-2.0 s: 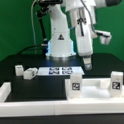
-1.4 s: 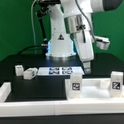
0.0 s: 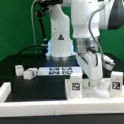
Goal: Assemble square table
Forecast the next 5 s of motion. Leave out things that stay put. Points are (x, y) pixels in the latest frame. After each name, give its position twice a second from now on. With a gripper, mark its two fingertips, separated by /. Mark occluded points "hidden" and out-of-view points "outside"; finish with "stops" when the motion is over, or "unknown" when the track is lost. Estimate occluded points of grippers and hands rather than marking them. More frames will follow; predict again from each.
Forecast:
white square tabletop: (95, 93) (95, 93) (94, 93) (92, 92) (76, 90) (67, 88) (70, 87) (73, 86) (72, 85) (74, 85) (83, 85)
white table leg: (76, 87) (76, 87) (77, 87) (76, 87) (69, 86) (76, 84) (85, 80) (94, 76) (95, 72) (93, 71) (95, 71)
white table leg: (116, 86) (116, 85) (116, 85) (115, 84) (99, 79) (91, 74) (86, 72) (80, 70) (72, 68) (66, 69) (66, 71)
gripper: (87, 79)/(92, 86) (88, 81)/(90, 84) (88, 82)/(88, 83) (82, 81)/(83, 82) (61, 80)/(62, 81) (50, 81)/(51, 81) (49, 82)/(51, 82) (46, 83)/(48, 83) (54, 87)/(56, 86) (69, 89)/(69, 89) (73, 89)/(73, 88)

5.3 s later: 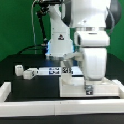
white square tabletop: (88, 86) (90, 87) (94, 90) (95, 93) stops
white table leg: (97, 71) hidden hidden hidden hidden hidden hidden (106, 74) stops
white table leg: (66, 71) (68, 72) (71, 74) (73, 75) stops
gripper: (89, 90)/(89, 89) (87, 90)/(87, 90) (99, 95)/(98, 95) (99, 98)/(96, 94) (100, 100)/(95, 93) (94, 93)/(89, 87) (75, 74)/(76, 70) (54, 67)/(64, 64) (29, 62)/(47, 59) (19, 66)/(39, 64) (15, 67)/(34, 66)

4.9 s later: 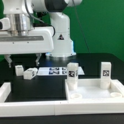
white table leg: (30, 73) (30, 73) (30, 73) (30, 73) (30, 73) (31, 73) (31, 73) (31, 61) (31, 61) (41, 52) (56, 54)
gripper: (14, 67)/(34, 66) (12, 67)/(30, 67) (16, 68)/(32, 67) (18, 71)/(33, 71) (22, 72)/(36, 72) (25, 73)/(34, 73) (26, 73)/(33, 73) (26, 62)/(33, 61) (26, 59)/(33, 59) (37, 49)/(46, 47) (47, 46)/(58, 45)

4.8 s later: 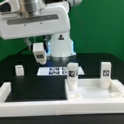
white table leg: (40, 53) (80, 54) (91, 58) (107, 65) (114, 72) (116, 76) (117, 80) (118, 82) (119, 82) stops
gripper: (35, 49)/(45, 48) (75, 47)/(86, 46) (77, 49)/(88, 48) (108, 60)/(118, 59) (106, 62)/(117, 62) (112, 67)/(122, 67) (112, 72)/(122, 72) (113, 75)/(123, 74) (109, 75)/outside (106, 75)/outside (106, 73)/outside

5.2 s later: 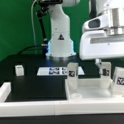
white table leg: (119, 82) (119, 82) (117, 82) (117, 82) (116, 83) (118, 84) (118, 84) (118, 83) (117, 83) (117, 83) (118, 84)
gripper: (106, 74)/outside (106, 77)/outside (112, 77)/(123, 77) (112, 76)/(123, 77) (113, 76)/(118, 78) (108, 75)/outside (107, 74)/outside (113, 75)/outside (114, 74)/(123, 75) (115, 73)/(119, 75) (108, 73)/outside

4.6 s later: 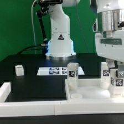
gripper: (115, 73)/(120, 75) (107, 73)/outside (110, 75)/outside (115, 76)/outside (115, 75)/(122, 78) (119, 75)/(123, 78) (110, 76)/outside (105, 76)/outside (112, 76)/(123, 77) (113, 75)/(119, 78) (114, 75)/(116, 78)

